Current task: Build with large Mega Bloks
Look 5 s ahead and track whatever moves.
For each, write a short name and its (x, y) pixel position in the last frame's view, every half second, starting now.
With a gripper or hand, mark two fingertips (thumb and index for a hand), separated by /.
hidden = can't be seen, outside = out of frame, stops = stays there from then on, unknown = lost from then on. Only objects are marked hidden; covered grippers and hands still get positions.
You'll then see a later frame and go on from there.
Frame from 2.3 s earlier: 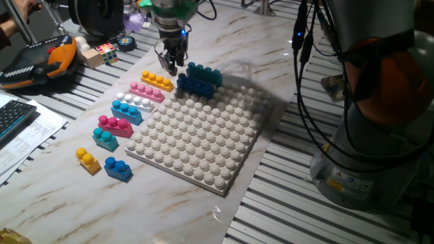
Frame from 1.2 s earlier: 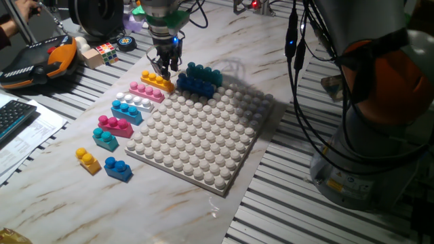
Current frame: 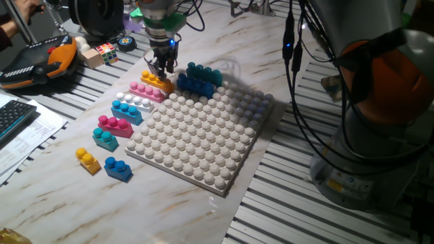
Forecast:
yellow four-stud block: (157, 81) (157, 82) (157, 82) (157, 82) (156, 82) (156, 80) (158, 76) (161, 76) (166, 81) (167, 83) (174, 89)
robot gripper: (162, 81)/(170, 73) (160, 82)/(168, 74) (158, 83)/(166, 76) (157, 84)/(164, 77) (156, 84)/(162, 79) (156, 82)/(161, 77) (158, 78)/(163, 72) (161, 79)/(166, 73) (166, 83)/(172, 77) (168, 85)/(173, 79) (175, 91)/(180, 85)

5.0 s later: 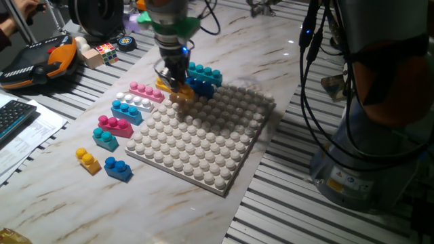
yellow four-stud block: (174, 89) (181, 93) (187, 96) (187, 97) stops
robot gripper: (175, 91)/(180, 85) (182, 95)/(187, 89) (188, 99)/(193, 92) (188, 100)/(193, 94) (188, 101)/(193, 95) (188, 103)/(193, 97) (188, 104)/(193, 98) (188, 104)/(193, 98) (187, 104)/(192, 98) (188, 104)/(193, 97) (186, 102)/(192, 95)
hand on the right: (36, 8)/(43, 5) (40, 11)/(46, 7) (43, 13)/(50, 8) stops

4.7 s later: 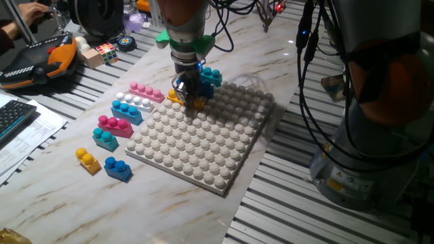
robot gripper: (188, 104)/(194, 97) (185, 101)/(191, 93) (182, 98)/(189, 89) (175, 93)/(182, 85) (163, 89)/(171, 80) (158, 88)/(165, 79) (154, 87)/(162, 79) (151, 87)/(159, 79) (148, 87)/(156, 79) (146, 89)/(154, 81) (144, 91)/(153, 83)
hand on the right: (45, 16)/(53, 10) (42, 13)/(50, 9) (40, 11)/(47, 7) (36, 8)/(42, 5) (32, 5)/(38, 2) stops

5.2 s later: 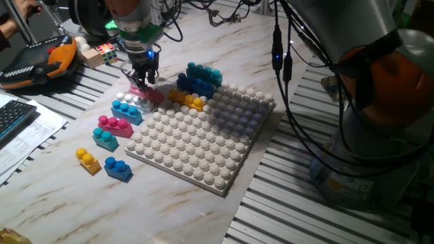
light pink four-stud block: (146, 92) (146, 92) (146, 92) (145, 90) (146, 85) (152, 87) (156, 90) (158, 93) (162, 99) (174, 109) (176, 111)
robot gripper: (144, 91)/(152, 83) (144, 92)/(151, 85) (145, 92)/(150, 86) (145, 92)/(150, 86) (146, 87)/(151, 81) (151, 90)/(156, 84) (155, 93)/(160, 87) (157, 96)/(163, 90) (162, 101)/(167, 95) (173, 111)/(178, 105) (176, 114)/(181, 107)
hand on the right: (33, 8)/(38, 5) (32, 8)/(38, 4) (32, 7)/(37, 4) (30, 6)/(36, 3) (27, 3)/(32, 0) (27, 3)/(32, 0) (28, 3)/(34, 1) (30, 4)/(35, 1) (33, 6)/(39, 2) (39, 10)/(45, 5) (42, 12)/(48, 8)

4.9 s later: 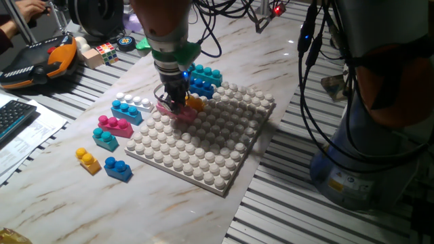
robot gripper: (176, 113)/(181, 106) (176, 115)/(181, 108) (176, 117)/(181, 110) (176, 117)/(181, 110) (175, 117)/(181, 110) (175, 117)/(180, 110) (175, 117)/(180, 110) (176, 117)/(181, 110) (176, 117)/(182, 110) (175, 110)/(181, 103) (174, 99)/(179, 92)

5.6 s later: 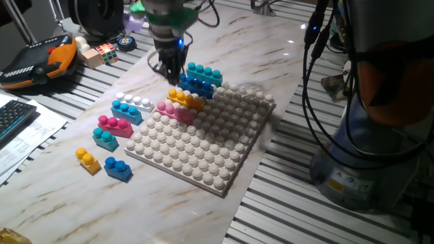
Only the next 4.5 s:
robot gripper: (172, 85)/(178, 79) (172, 73)/(176, 69) (174, 70)/(178, 67) stops

